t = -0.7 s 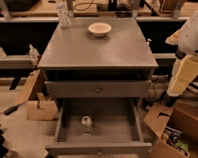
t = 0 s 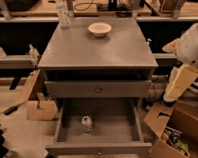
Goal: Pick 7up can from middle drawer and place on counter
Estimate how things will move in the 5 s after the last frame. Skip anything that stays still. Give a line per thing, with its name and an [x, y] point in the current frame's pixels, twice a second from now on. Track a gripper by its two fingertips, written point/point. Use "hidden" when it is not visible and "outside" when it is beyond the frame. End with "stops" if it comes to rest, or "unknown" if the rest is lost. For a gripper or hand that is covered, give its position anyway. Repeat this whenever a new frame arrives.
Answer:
silver 7up can: [87, 124] [87, 124] [87, 124] [87, 124] [87, 124] [87, 124] [87, 124] [87, 124] [87, 124] [87, 124] [91, 117]
robot gripper: [163, 49]/[167, 99] [154, 67]/[156, 112] [146, 85]/[145, 125] [140, 89]/[139, 127] [123, 99]/[120, 132] [114, 102]/[110, 133] [105, 105]/[100, 134] [97, 107]/[92, 135] [93, 109]/[88, 136] [85, 115]/[82, 131] [87, 109]/[86, 121]

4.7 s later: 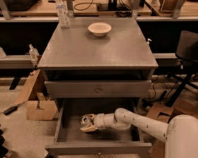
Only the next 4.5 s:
silver 7up can: [86, 124] [94, 113] [101, 102] [111, 85] [119, 57] [106, 39] [103, 36] [108, 40] [113, 41] [112, 41]
robot gripper: [83, 116]/[81, 129] [90, 105]/[88, 117] [96, 93]/[96, 106] [106, 74]/[106, 88] [115, 45]/[113, 58] [100, 29]/[97, 39] [96, 27]/[94, 35] [103, 31]/[100, 39] [108, 32]/[105, 40] [107, 32]/[104, 40]

